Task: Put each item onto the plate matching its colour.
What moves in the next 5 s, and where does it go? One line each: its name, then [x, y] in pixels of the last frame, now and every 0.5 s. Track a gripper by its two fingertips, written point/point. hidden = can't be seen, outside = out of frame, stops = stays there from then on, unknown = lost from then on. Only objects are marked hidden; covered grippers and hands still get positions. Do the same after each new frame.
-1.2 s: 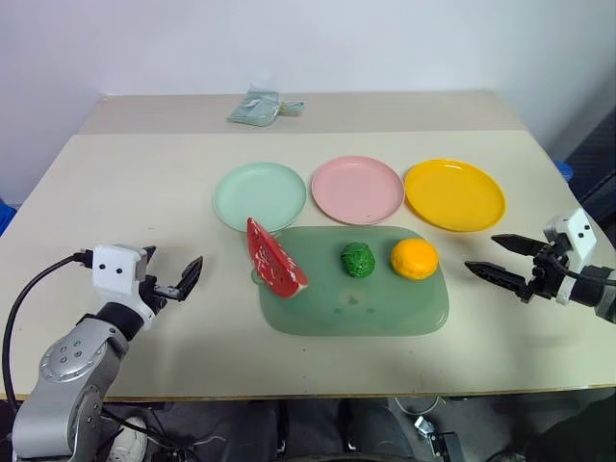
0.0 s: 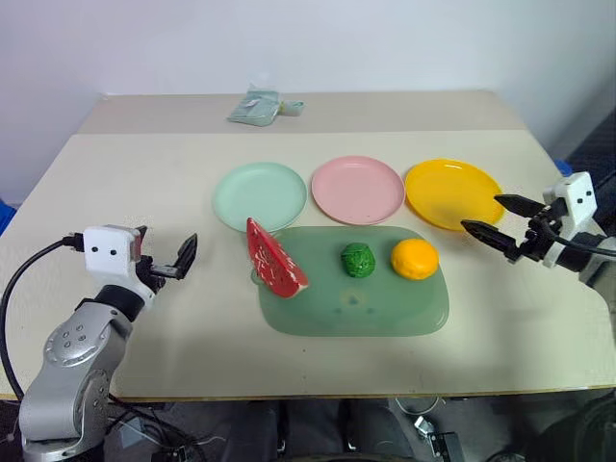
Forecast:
red watermelon slice: [274, 261] [274, 261] [274, 261] [276, 261] [275, 258] [273, 256] [309, 221] [354, 184] [347, 187] [346, 186] [351, 186]
yellow-orange citrus fruit: [415, 259] [415, 259] [415, 259] [415, 259] [415, 259] [415, 259] [417, 260] [421, 261] [423, 259] stops
left gripper: [147, 226]/[196, 233] [186, 217]/[229, 229] [203, 218]/[246, 229] [257, 218]/[299, 229] [259, 229]/[289, 236] [262, 240]/[278, 243] [302, 206]/[319, 209] [351, 171]/[369, 175] [349, 144]/[376, 153] [333, 153]/[360, 178] [342, 216]/[354, 257]
right gripper: [460, 221]/[493, 197] [404, 221]/[433, 188] [325, 240]/[349, 202] [334, 254]/[355, 213] [342, 263]/[360, 220] [350, 272]/[365, 228] [359, 269]/[377, 229] [370, 263]/[395, 228] [397, 239]/[431, 210] [410, 253]/[441, 222] [420, 274]/[445, 238]

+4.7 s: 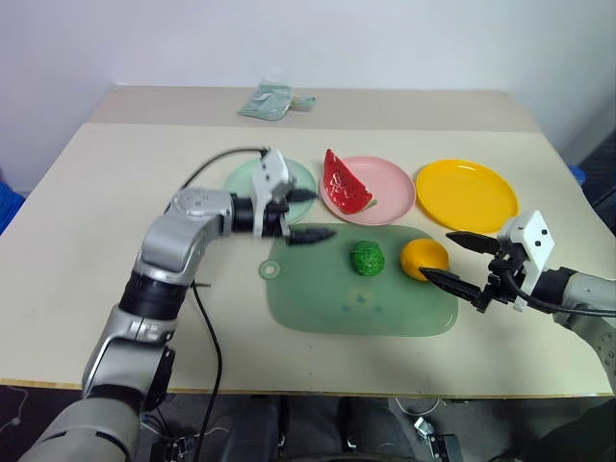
small green cabbage: [366, 258] [372, 259] [372, 259] [349, 249] [349, 248] [346, 239] [269, 201] [260, 188] [253, 191] stops
yellow-orange citrus fruit: [423, 259] [430, 261] [430, 261] [430, 261] [430, 261] [430, 261] [432, 262] [428, 260] [429, 254] [434, 251] [452, 200]
left gripper: [319, 195]/[337, 232] [357, 229]/[366, 273] [366, 244]/[371, 263] [352, 223]/[364, 258] [341, 225]/[353, 264] [336, 224]/[346, 252] [258, 196]/[275, 209] [243, 172]/[272, 193] [311, 232]/[329, 275] [330, 244]/[347, 291] [316, 227]/[339, 268]
right gripper: [418, 269]/[445, 235] [422, 278]/[446, 241] [420, 285]/[446, 248] [420, 276]/[446, 241] [415, 277]/[441, 241] [412, 276]/[439, 241] [401, 266]/[428, 231] [405, 259]/[434, 227] [409, 265]/[440, 237] [415, 264]/[447, 239] [433, 211]/[450, 197]

